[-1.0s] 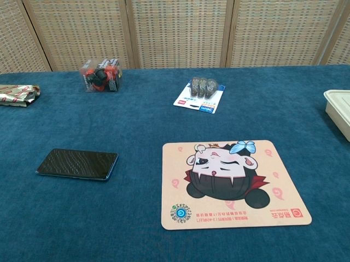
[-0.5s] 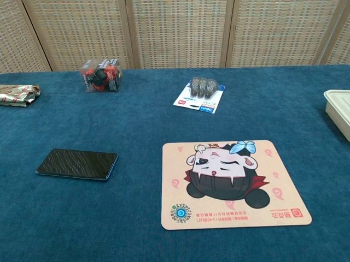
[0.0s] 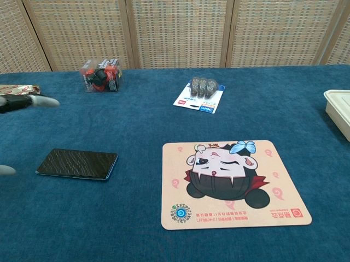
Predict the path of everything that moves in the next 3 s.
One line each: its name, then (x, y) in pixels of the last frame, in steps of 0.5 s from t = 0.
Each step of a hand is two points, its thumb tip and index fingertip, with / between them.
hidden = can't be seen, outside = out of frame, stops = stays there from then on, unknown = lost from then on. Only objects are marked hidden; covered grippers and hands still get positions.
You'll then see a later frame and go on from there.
black smartphone with blue back: (79, 163) (79, 163) (79, 163) (79, 163) (77, 160) (87, 144) (76, 132)
five-fingered robot hand: (15, 171)/(59, 104) (85, 182)/(118, 138) (107, 187)/(133, 150) (106, 183)/(127, 151) (100, 179)/(119, 150) (102, 150)/(119, 121) (78, 126)/(94, 96)

